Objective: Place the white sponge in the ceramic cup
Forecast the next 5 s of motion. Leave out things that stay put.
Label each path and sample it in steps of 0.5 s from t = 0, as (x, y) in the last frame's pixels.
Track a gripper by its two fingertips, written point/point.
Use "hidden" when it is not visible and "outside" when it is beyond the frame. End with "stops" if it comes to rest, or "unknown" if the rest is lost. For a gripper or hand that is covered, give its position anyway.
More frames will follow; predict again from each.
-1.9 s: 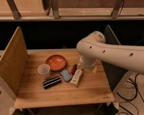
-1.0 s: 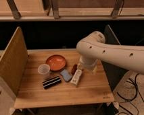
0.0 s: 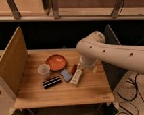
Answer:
robot's right gripper: (79, 69)/(94, 75) (79, 68)/(94, 73) (75, 70)/(90, 69) (74, 72)/(88, 68) (71, 63)/(83, 57) (64, 67)/(75, 59) (62, 68)/(72, 60) (57, 71)/(66, 63) (56, 73)/(66, 67) (56, 74)/(65, 68) (58, 75)/(66, 68)

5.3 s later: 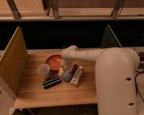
pale blue-white sponge: (66, 75) (66, 76) (67, 77) (66, 78) (66, 79) (67, 78) (69, 72) (67, 63) (59, 53) (54, 48) (52, 51)
white-labelled plastic bottle: (77, 77) (77, 77) (77, 77) (77, 77) (77, 77) (77, 77) (79, 77) stops
robot's right gripper: (59, 76)/(67, 69) (61, 77)/(69, 70) (59, 78)/(66, 72) (61, 77)/(64, 74) (62, 79)/(65, 76) (65, 75)/(67, 74) (69, 69)/(70, 69) (66, 57)/(67, 57) (58, 48)/(58, 47) (53, 44)/(54, 43) (51, 48)/(52, 47)

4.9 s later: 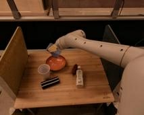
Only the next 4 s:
pale blue-white sponge: (54, 50) (48, 55) (43, 59) (42, 61) (41, 63) (40, 65) (40, 65) (41, 65) (41, 67)
robot's right gripper: (53, 47)/(53, 46) (46, 51)/(47, 50) (42, 56)/(42, 56) (39, 60)/(39, 60) (37, 60)/(37, 60) (36, 61)/(38, 59) (33, 63)/(40, 56) (33, 64)/(42, 55) (33, 64)/(42, 55)

